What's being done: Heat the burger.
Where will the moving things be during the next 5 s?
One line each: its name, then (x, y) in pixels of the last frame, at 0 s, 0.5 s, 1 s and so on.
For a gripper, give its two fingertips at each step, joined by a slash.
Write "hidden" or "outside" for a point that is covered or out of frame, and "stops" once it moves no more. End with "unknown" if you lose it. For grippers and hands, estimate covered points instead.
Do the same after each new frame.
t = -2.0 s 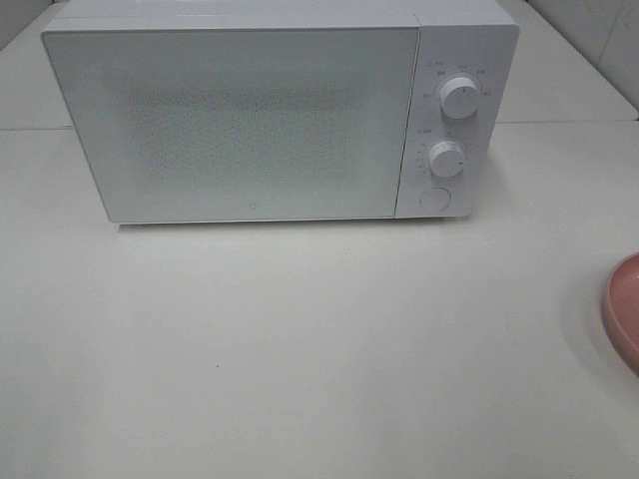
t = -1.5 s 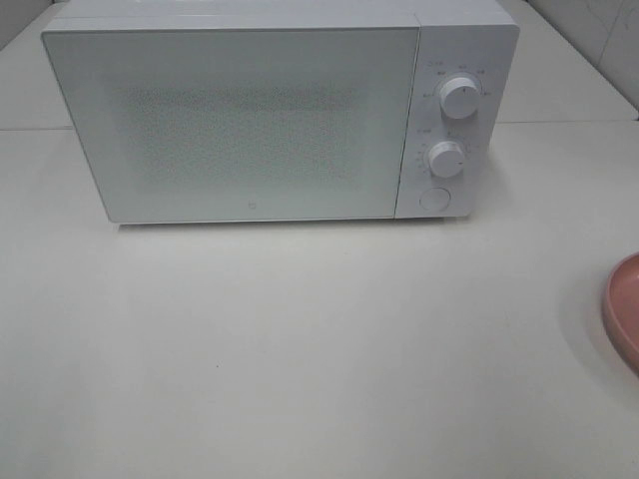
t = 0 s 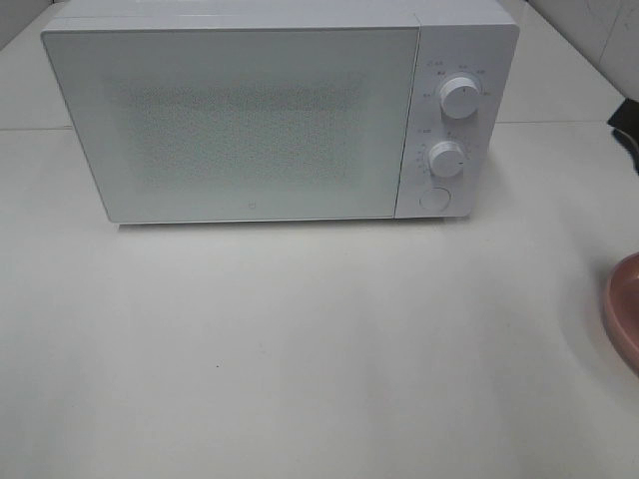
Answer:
white microwave door: (243, 126) (243, 126) (243, 126) (243, 126) (243, 126) (243, 126) (243, 126) (243, 126) (222, 154) (195, 189) (171, 215)
black robot gripper: outside outside (462, 196)/(464, 203) (436, 202)/(438, 209) (425, 198)/(427, 205) stops

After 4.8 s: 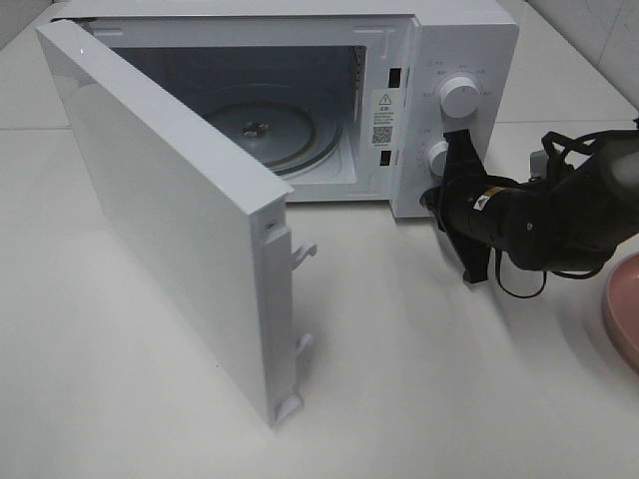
white microwave door: (180, 211) (158, 222) (146, 230) stops
black robot gripper: (422, 196)/(424, 203) (432, 196)/(434, 203) (443, 199)/(445, 206) (461, 205)/(463, 212) (477, 231)/(477, 241) (497, 281)/(489, 303) (575, 301)/(546, 334) (621, 315)/(579, 356) (624, 321)/(583, 359) (622, 336)/(604, 353) (621, 342)/(611, 352)

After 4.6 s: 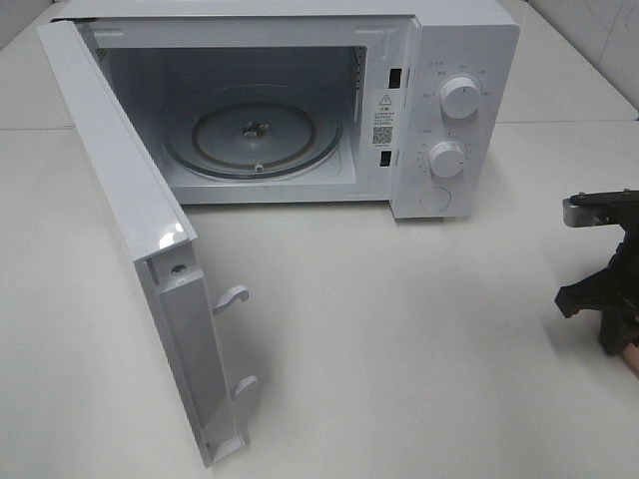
pink plate: (627, 315) (629, 317) (627, 320) (618, 302) (606, 288) (560, 263) (491, 257) (420, 256) (360, 256) (340, 256) (321, 256)
burger: hidden hidden hidden hidden hidden (583, 217) (501, 206) (411, 200) (335, 196) (320, 201) (305, 206)
black robot gripper: (621, 339)/(609, 351) (621, 342)/(612, 352) (607, 345)/(598, 354) (593, 338)/(585, 346) (592, 331)/(585, 339) (570, 282)/(564, 295) (541, 226)/(537, 249) (469, 220)/(469, 242) (408, 214)/(410, 235) (386, 204)/(387, 225) (363, 194)/(365, 215)

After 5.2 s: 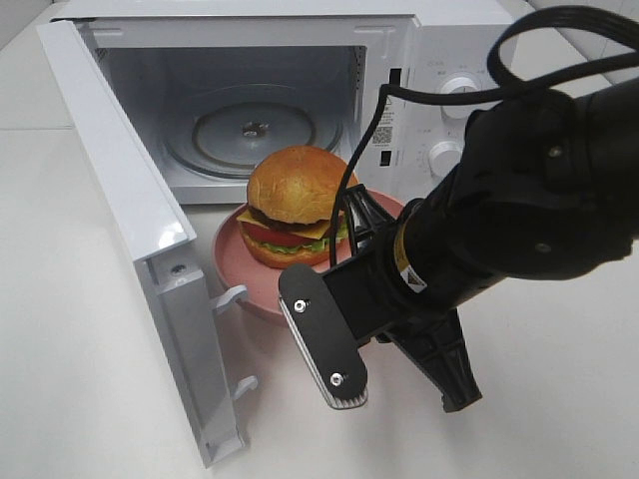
pink plate: (313, 256) (308, 250) (303, 238) (289, 218) (276, 196) (266, 179) (260, 166) (252, 152) (242, 137) (242, 129) (245, 124)
burger: (299, 208) (297, 204) (292, 192) (280, 170) (266, 150) (252, 134) (244, 120) (235, 104) (225, 94) (227, 89) (232, 86)
black robot gripper: (354, 191)/(355, 212) (346, 179)/(347, 201) (337, 165)/(338, 187) (319, 147)/(321, 169) (301, 131)/(303, 152) (286, 117)/(288, 138) (278, 106)/(280, 126) (269, 96)/(271, 116) (259, 90)/(261, 109) stops

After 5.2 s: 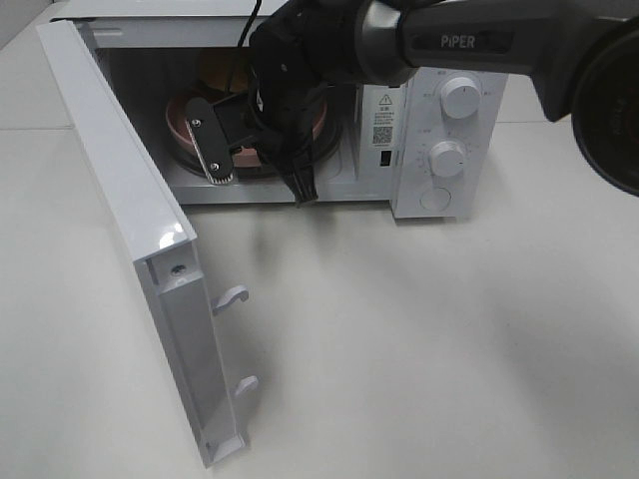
pink plate: (246, 122) (256, 118) (258, 122) (259, 122) (246, 123) (229, 126) (224, 127) stops
burger: (235, 85) (248, 83) (251, 87) (251, 87) (240, 88) (223, 91) (218, 92) stops
black robot gripper: (262, 88)/(264, 105) (271, 87)/(273, 104) (273, 91)/(275, 108) (273, 91)/(275, 108) (263, 94)/(266, 114) (248, 98)/(252, 125) (245, 104)/(250, 142) (248, 118)/(251, 163) (255, 137)/(257, 179) (262, 152)/(265, 187) (269, 164)/(273, 191)

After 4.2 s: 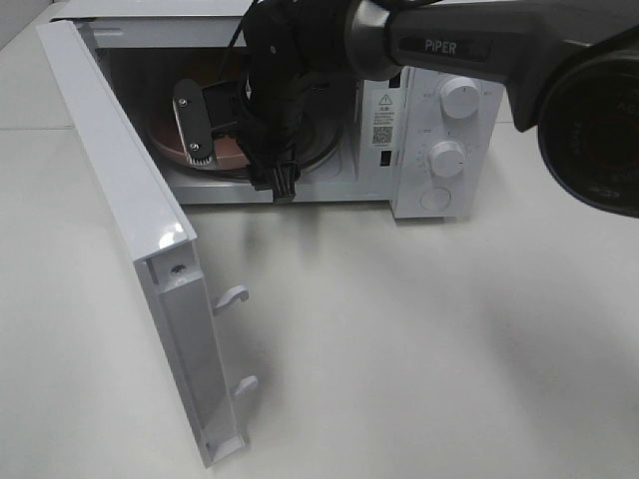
black robot gripper: (258, 145)/(260, 185) (265, 157)/(268, 188) (273, 169)/(277, 194) (287, 182)/(291, 204) (311, 198)/(315, 218) (378, 225)/(378, 242) (445, 252)/(441, 267) (541, 249)/(535, 263) (625, 234)/(618, 245) outside outside

